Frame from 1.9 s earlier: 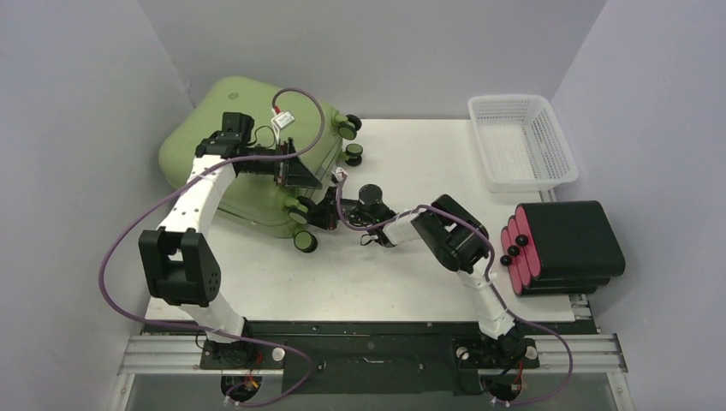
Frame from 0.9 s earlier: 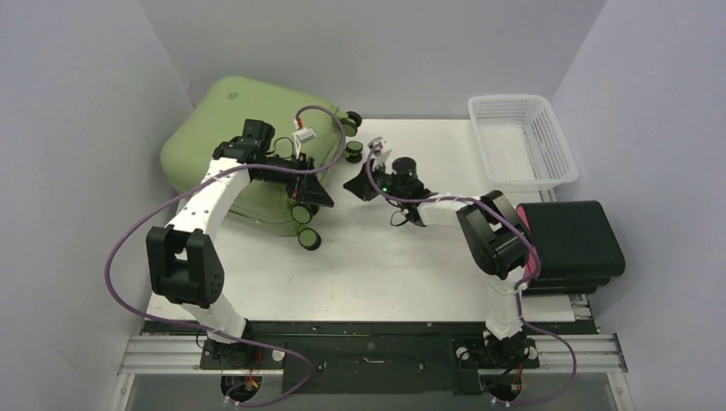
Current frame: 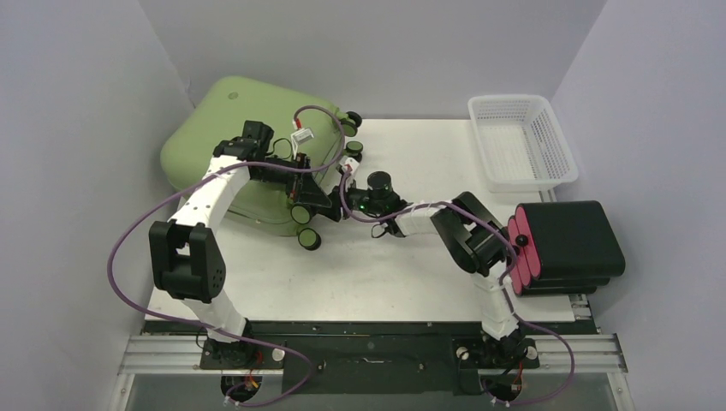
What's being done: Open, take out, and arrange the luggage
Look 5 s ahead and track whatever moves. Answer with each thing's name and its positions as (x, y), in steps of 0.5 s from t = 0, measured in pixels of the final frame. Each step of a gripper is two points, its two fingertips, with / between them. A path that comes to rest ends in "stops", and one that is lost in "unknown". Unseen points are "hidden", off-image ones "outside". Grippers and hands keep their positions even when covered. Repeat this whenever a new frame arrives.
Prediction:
left gripper: (330, 208)/(332, 204) (329, 208)/(332, 204) (329, 208)/(331, 204) (330, 209)/(332, 206) (330, 212)/(332, 208) (326, 220)/(327, 216) (319, 231)/(320, 227) (296, 222)/(298, 219) (239, 175)/(221, 149) (198, 162)/(171, 123) (191, 168)/(166, 130)
right gripper: (316, 210)/(318, 204) (315, 209)/(316, 204) (314, 208)/(315, 203) (320, 192)/(320, 187) (333, 173)/(332, 166) (350, 170)/(350, 165) (369, 175)/(370, 171) (374, 169)/(367, 161) (378, 147)/(363, 134) (359, 158)/(345, 135) (343, 168)/(327, 139)

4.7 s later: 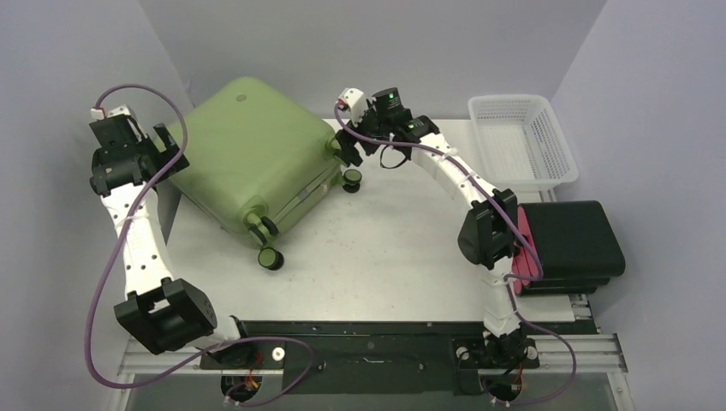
green hard-shell suitcase: (254, 163) (254, 163) (254, 163) (273, 165) (291, 160) (302, 158) stops
left gripper: (188, 165)/(162, 125) (192, 170)/(168, 133) (188, 167)/(163, 129) (224, 145)/(207, 106) (248, 128)/(238, 89) (254, 136)/(242, 97) (255, 159)/(239, 121) (261, 180)/(246, 142) (260, 189)/(245, 153) stops
right gripper: (349, 167)/(336, 140) (340, 168)/(323, 139) (338, 166)/(323, 139) (350, 181)/(337, 155) (359, 193)/(346, 166) (377, 187)/(364, 157) (395, 209)/(384, 182) (371, 220)/(381, 206) (355, 222)/(376, 210) (348, 221)/(369, 211) (345, 220)/(363, 210)

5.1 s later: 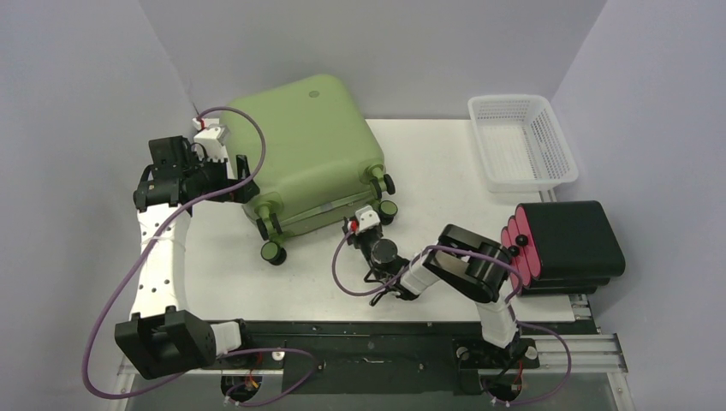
left gripper: (259, 192)/(244, 156) (260, 192)/(244, 156) (262, 192)/(246, 156) (263, 192)/(247, 157) (276, 180)/(259, 142) (342, 170)/(328, 128) (372, 154)/(359, 113) (392, 136)/(377, 97) (406, 127)/(388, 91) (408, 126)/(391, 93) (389, 136)/(374, 104)
right gripper: (344, 219)/(361, 210) (367, 211)/(380, 204) (349, 216)/(367, 204) (342, 206)/(358, 197) (351, 202)/(365, 194) (371, 203)/(378, 190) (379, 195)/(385, 176) (382, 185)/(391, 158) (383, 183)/(392, 153) (383, 182)/(392, 153) (383, 185)/(392, 160)

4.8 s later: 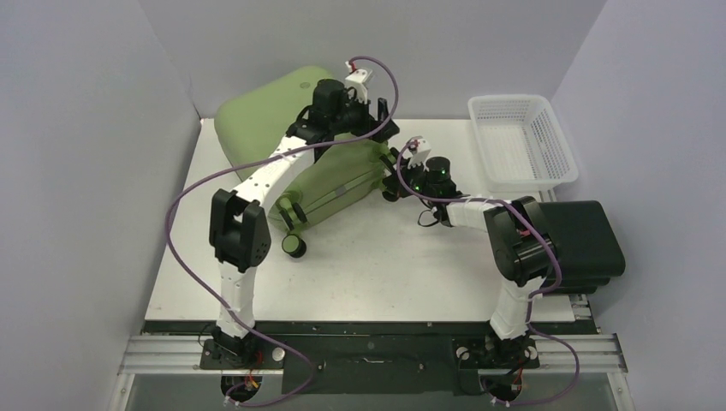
green hard-shell suitcase: (304, 150) (304, 150) (305, 153) (303, 155) (293, 155) (283, 156) stops
left gripper: (399, 132)/(383, 99) (370, 145)/(355, 113) (400, 149)/(386, 112) (416, 155)/(404, 121) (408, 166)/(401, 146) (400, 177)/(397, 171) (367, 159)/(365, 155) (319, 122)/(318, 117) (285, 115)/(283, 111) (288, 127)/(287, 122) (291, 132)/(289, 128)
right gripper: (383, 182)/(391, 152) (383, 192)/(392, 177) (381, 199)/(390, 188) (381, 201)/(388, 193) (383, 196)/(387, 190) (384, 191)/(387, 188) (370, 195)/(372, 189) (355, 196)/(355, 186) (351, 209)/(348, 201) (345, 210)/(344, 201) (349, 204)/(349, 197)

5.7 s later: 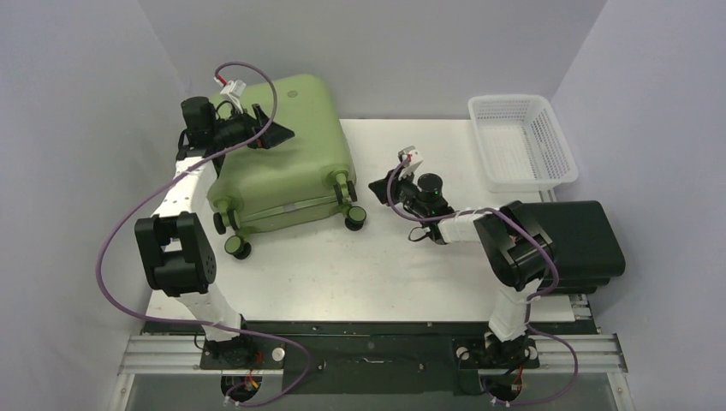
right gripper: (369, 188)/(369, 184) (353, 201)/(353, 191) (344, 209)/(344, 199) stops

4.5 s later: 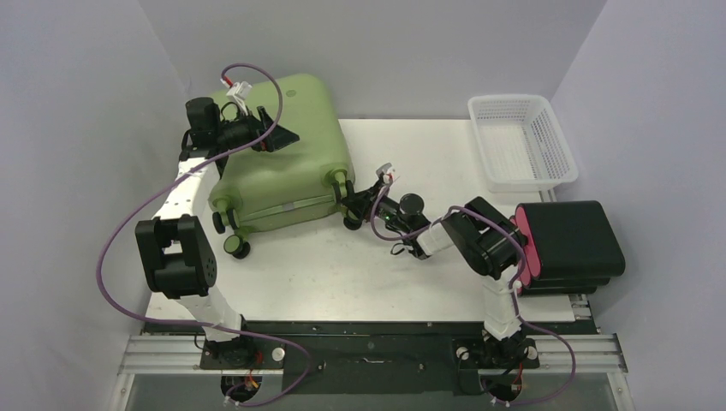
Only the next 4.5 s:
right gripper: (339, 204)/(340, 199) (339, 206)/(340, 201) (339, 208)/(339, 203) (339, 208)/(339, 203) (338, 207)/(339, 201) (349, 206)/(349, 200) (355, 203)/(355, 197) (344, 207)/(346, 200) (334, 210)/(337, 203) (326, 212)/(330, 205)

